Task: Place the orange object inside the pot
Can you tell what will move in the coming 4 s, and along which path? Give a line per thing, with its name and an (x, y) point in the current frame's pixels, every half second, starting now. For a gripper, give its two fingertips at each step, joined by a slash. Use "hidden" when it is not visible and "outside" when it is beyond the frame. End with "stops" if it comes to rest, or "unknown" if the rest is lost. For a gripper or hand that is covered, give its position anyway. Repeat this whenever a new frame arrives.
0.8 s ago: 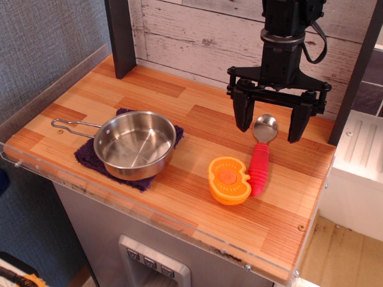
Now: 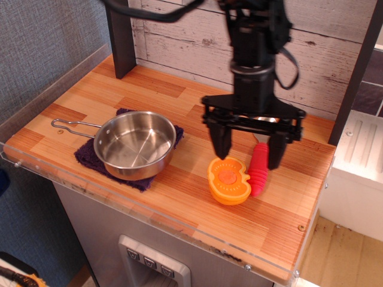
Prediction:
orange toy fruit half: (229, 181) (228, 179) (227, 178) (220, 173) (186, 152) (152, 132) (119, 111) (127, 129) (126, 135)
red-handled spoon: (261, 155) (262, 155) (263, 155) (264, 155) (270, 156) (275, 157) (280, 158) stops
black robot gripper: (223, 158)/(272, 169) (215, 166)/(263, 175) (208, 173)/(254, 182) (195, 175)/(240, 183) (163, 156)/(205, 162) (131, 137)/(170, 140) (99, 118)/(136, 119) (113, 118)/(158, 119) (128, 116)/(177, 120)

